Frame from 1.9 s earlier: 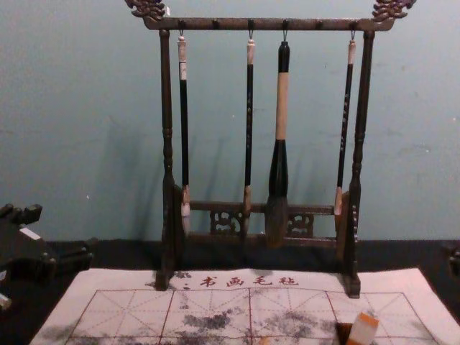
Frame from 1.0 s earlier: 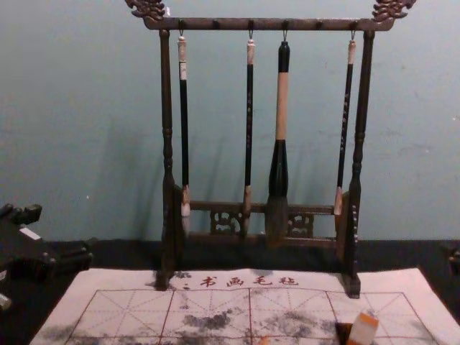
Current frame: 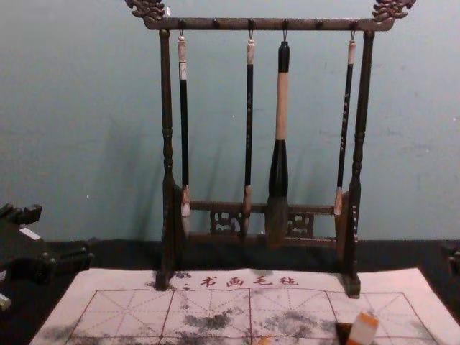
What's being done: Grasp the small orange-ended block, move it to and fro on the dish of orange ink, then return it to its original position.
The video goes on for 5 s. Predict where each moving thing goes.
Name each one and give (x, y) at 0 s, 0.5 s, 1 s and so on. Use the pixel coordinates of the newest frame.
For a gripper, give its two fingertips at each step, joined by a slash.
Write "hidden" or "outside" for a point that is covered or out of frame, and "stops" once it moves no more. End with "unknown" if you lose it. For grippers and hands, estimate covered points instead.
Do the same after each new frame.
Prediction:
orange block with white band: (362, 335) (362, 335) (362, 335) (362, 335) (362, 335) (362, 335) (362, 335) (362, 334) (364, 334) (365, 331) (372, 323)
robot's right gripper: (447, 247)/outside (439, 301)/outside outside/(440, 289) outside/(386, 292) outside/(369, 295) outside/(369, 291) outside/(368, 292) (346, 337)/(362, 302) (356, 324)/(360, 315) (357, 319)/(361, 311) (366, 306)/(370, 299)

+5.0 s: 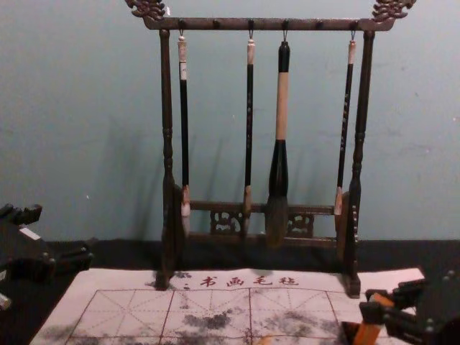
orange block with white band: (372, 323) (337, 315) (302, 307) (272, 309) (254, 318) (255, 324) (259, 327) (265, 330) (274, 334) (265, 337) (256, 340)
robot's right gripper: (366, 306)/(370, 299) (358, 251)/(363, 245) (300, 264)/(305, 257) (266, 287)/(270, 280) (245, 298)/(250, 291) (245, 308)/(250, 301) (247, 313)/(252, 306) (254, 315)/(259, 307) (265, 322)/(269, 314) (264, 334)/(268, 325) (251, 342)/(255, 333)

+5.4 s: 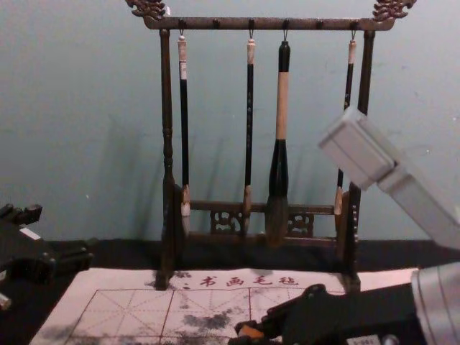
orange block with white band: (249, 342) (243, 337) (240, 332) (255, 327) (271, 328) (276, 334) (274, 339) (263, 341) (249, 341) (248, 339) (257, 336)
robot's right gripper: (236, 343)/(240, 334) (223, 332)/(228, 324) (230, 321)/(235, 313) (246, 311)/(251, 304) (262, 312)/(267, 304) (268, 322)/(273, 314) (264, 333)/(268, 324) (252, 338)/(256, 329) (238, 340)/(242, 331) (226, 333)/(231, 324) (234, 321)/(239, 313)

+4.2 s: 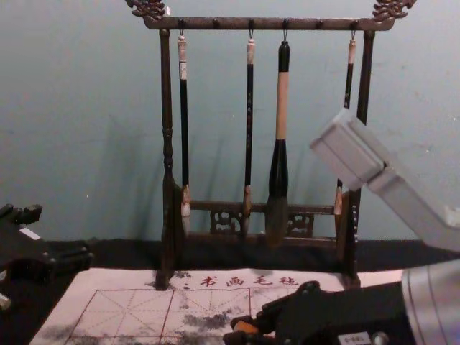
orange block with white band: (243, 341) (252, 338) (260, 335) (269, 331) (271, 337) (266, 340) (251, 342) (240, 340) (242, 336) (251, 333) (261, 326)
robot's right gripper: (231, 338)/(236, 329) (226, 329)/(231, 320) (241, 319)/(246, 311) (259, 319)/(264, 310) (267, 329)/(271, 320) (256, 339)/(260, 330) (238, 343)/(243, 333) (228, 335)/(233, 326) (231, 326)/(236, 317) (244, 318)/(249, 310) (249, 317)/(254, 309)

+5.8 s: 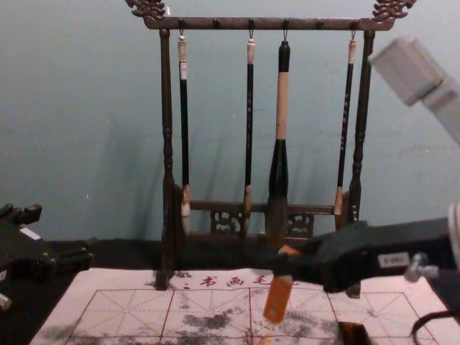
orange block with white band: (281, 285) (347, 269) (378, 277) (375, 286) (371, 294) (368, 303) (368, 307) (365, 316) (362, 323) (360, 328) (360, 331)
robot's right gripper: (275, 261)/(281, 255) (341, 243)/(348, 239) (376, 250)/(383, 247) (375, 265)/(383, 262) (369, 273)/(376, 270) (366, 277)/(373, 274) (365, 280)/(373, 277) (363, 292)/(371, 288) (355, 307)/(363, 303) (354, 312)/(361, 308) (350, 312)/(363, 306)

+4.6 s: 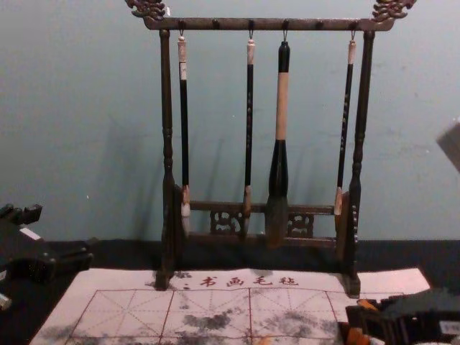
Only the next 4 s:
robot's right gripper: (354, 312)/(361, 308) (347, 314)/(365, 304) (335, 319)/(375, 299) (338, 268)/(389, 243) (403, 260)/outside (406, 278)/outside stops

